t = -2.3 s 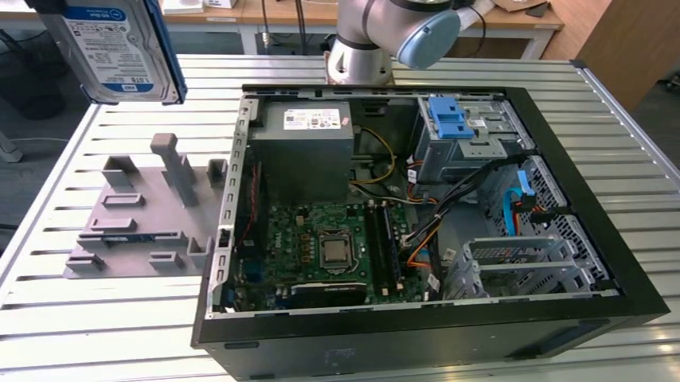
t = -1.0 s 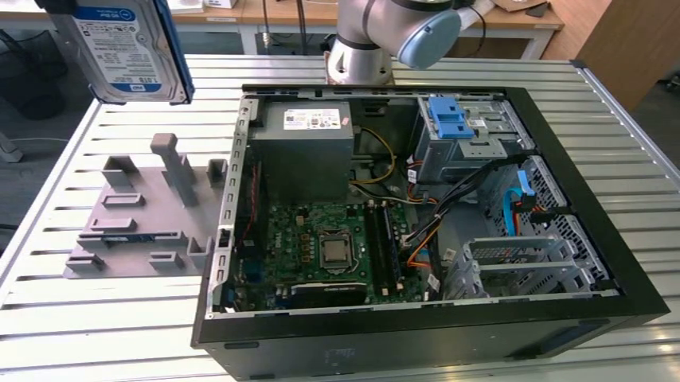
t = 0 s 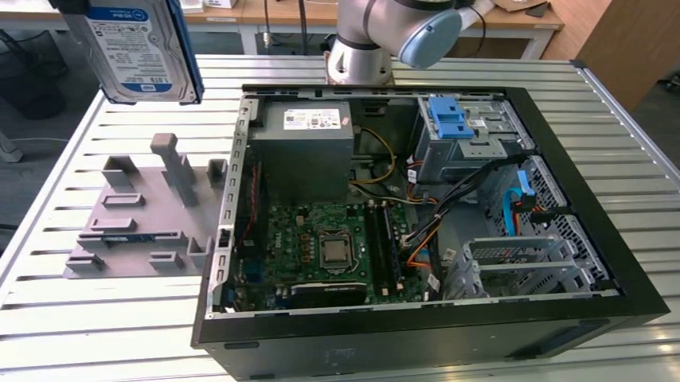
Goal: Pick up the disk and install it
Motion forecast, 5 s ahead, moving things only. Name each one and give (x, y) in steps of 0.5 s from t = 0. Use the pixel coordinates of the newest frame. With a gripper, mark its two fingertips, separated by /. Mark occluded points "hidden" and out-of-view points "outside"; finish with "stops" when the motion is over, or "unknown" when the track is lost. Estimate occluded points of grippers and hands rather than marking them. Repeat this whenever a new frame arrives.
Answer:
hard disk in blue caddy: (132, 35) (136, 35) (142, 35) (149, 35) (155, 35) (161, 35) (168, 35) (175, 35) (180, 35) (183, 35) (186, 35)
gripper: (89, 2)/(78, 15) (95, 2)/(85, 15) (102, 2)/(92, 15) (109, 2)/(99, 16) (116, 2)/(107, 16) (122, 2)/(113, 16) (128, 2)/(120, 16) (135, 3)/(127, 16) (142, 3)/(134, 16) (148, 3)/(140, 16) (149, 3)/(141, 16)

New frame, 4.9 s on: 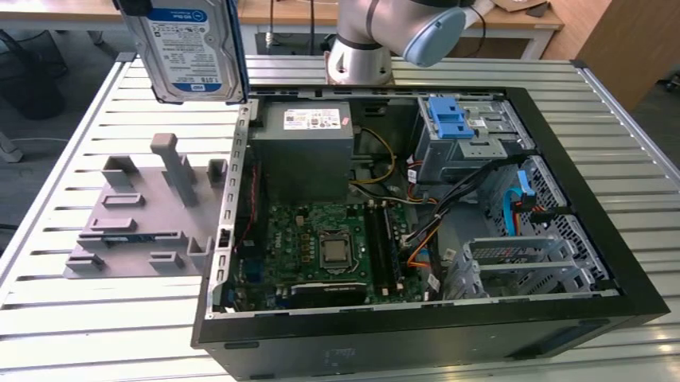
hard disk in blue caddy: (186, 35) (187, 36) (191, 38) (196, 40) (201, 42) (207, 44) (212, 45) (218, 46) (224, 48) (231, 50) (237, 52)
gripper: (149, 3)/(141, 16) (149, 3)/(142, 16) (152, 5)/(145, 18) (157, 7)/(149, 21) (161, 9)/(154, 23) (167, 11)/(160, 25) (174, 12)/(168, 26) (181, 14)/(175, 28) (187, 15)/(181, 30) (193, 18)/(187, 32) (199, 20)/(194, 35)

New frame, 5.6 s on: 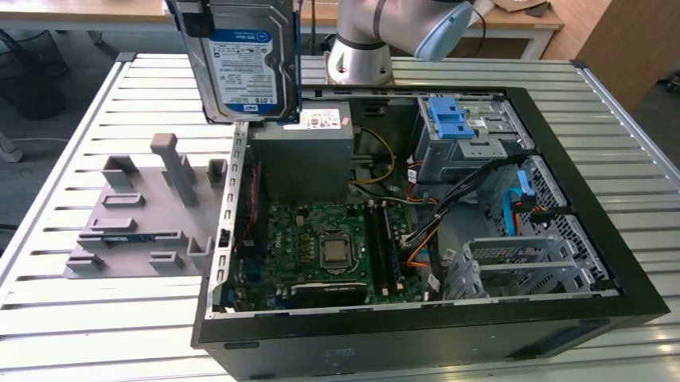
hard disk in blue caddy: (245, 54) (253, 56) (261, 58) (269, 60) (276, 62) (284, 64) (290, 65) (297, 67) (304, 68) (312, 69) (321, 70)
gripper: (208, 22)/(203, 37) (216, 24)/(212, 39) (224, 25)/(220, 41) (232, 27)/(228, 42) (240, 29)/(236, 44) (247, 30)/(244, 46) (254, 32)/(252, 47) (261, 33)/(259, 49) (269, 35)/(267, 51) (276, 36)/(275, 53) (284, 38)/(283, 54)

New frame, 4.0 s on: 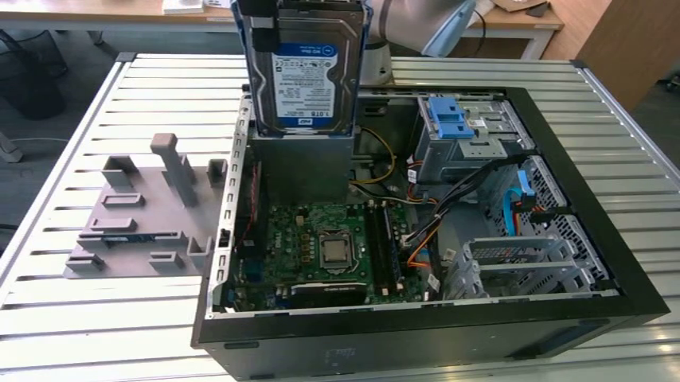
hard disk in blue caddy: (304, 68) (312, 69) (321, 70) (329, 72) (337, 74) (344, 76) (351, 78) (359, 79) (364, 80) (367, 80) (370, 81)
gripper: (269, 35)/(267, 51) (276, 36)/(275, 53) (284, 38)/(283, 54) (292, 39)/(291, 56) (300, 41)/(300, 58) (308, 43)/(308, 59) (315, 44)/(316, 61) (323, 46)/(324, 63) (330, 47)/(331, 64) (337, 48)/(338, 66) (337, 48)/(339, 66)

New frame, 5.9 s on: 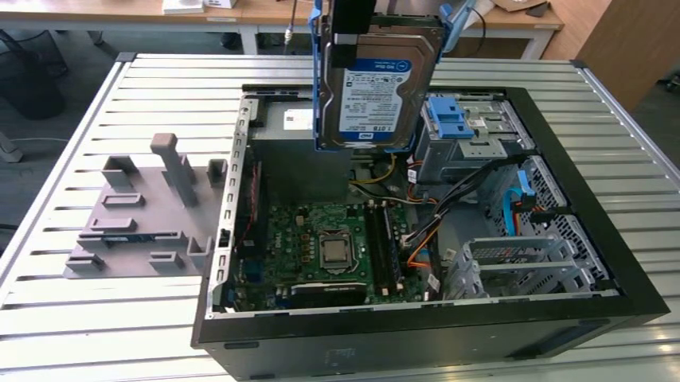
hard disk in blue caddy: (375, 82) (376, 84) (377, 86) (378, 88) (379, 90) (384, 95) (392, 98) (405, 99) (406, 103) (408, 107) (410, 113)
gripper: (339, 48)/(341, 66) (340, 49)/(342, 66) (341, 49)/(343, 66) (341, 50)/(343, 67) (342, 55)/(344, 73) (343, 62)/(345, 81) (353, 64)/(356, 82) (367, 64)/(371, 83) (368, 66)/(372, 85) (369, 72)/(373, 91) (370, 78)/(374, 98)

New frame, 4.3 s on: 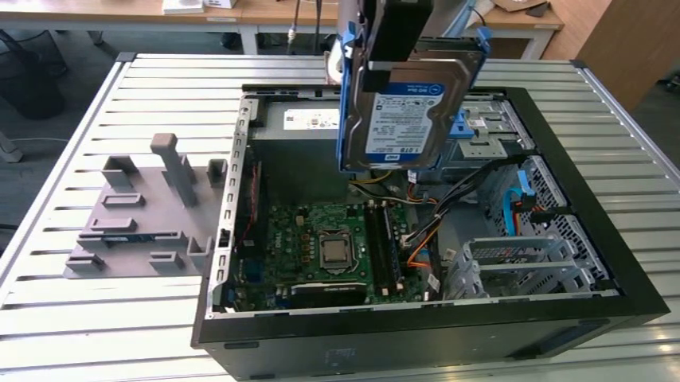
hard disk in blue caddy: (407, 105) (409, 111) (411, 117) (413, 123) (414, 128) (421, 130) (427, 132) (429, 137) (432, 143) (442, 147) (448, 149)
gripper: (369, 69)/(372, 88) (370, 75)/(373, 95) (371, 82)/(375, 103) (373, 89)/(377, 111) (374, 92)/(378, 113) (379, 94)/(383, 116) (387, 96)/(391, 117) (389, 101)/(393, 123) (390, 108)/(396, 131) (395, 113)/(401, 136) (410, 114)/(417, 137)

